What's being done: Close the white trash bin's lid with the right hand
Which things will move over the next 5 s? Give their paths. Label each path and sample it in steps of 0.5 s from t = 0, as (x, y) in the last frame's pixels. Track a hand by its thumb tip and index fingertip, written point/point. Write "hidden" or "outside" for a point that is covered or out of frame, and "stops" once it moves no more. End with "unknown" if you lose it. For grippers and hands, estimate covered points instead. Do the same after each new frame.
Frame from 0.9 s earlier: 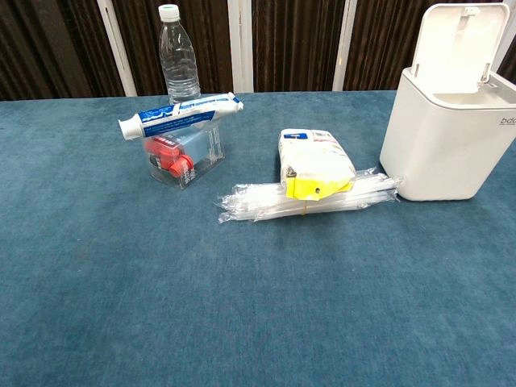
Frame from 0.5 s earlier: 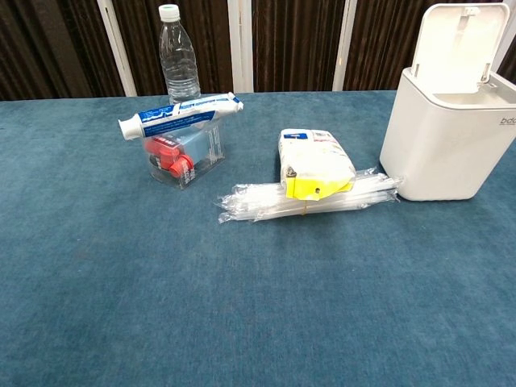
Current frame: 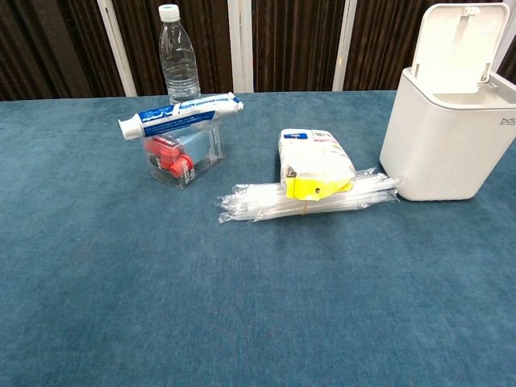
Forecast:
white trash bin with hinged lid: (450, 113) (450, 113) (450, 113) (450, 113) (449, 113) (449, 115) (448, 121) (446, 127) stops
right black robot hand: outside outside (510, 19)/(500, 6) (496, 34)/(483, 16) (489, 35)/(475, 18) (506, 41)/(485, 18) (514, 60)/(489, 38) (514, 81)/(488, 65) (514, 102)/(482, 88) (514, 100)/(478, 84) (514, 80)/(481, 65)

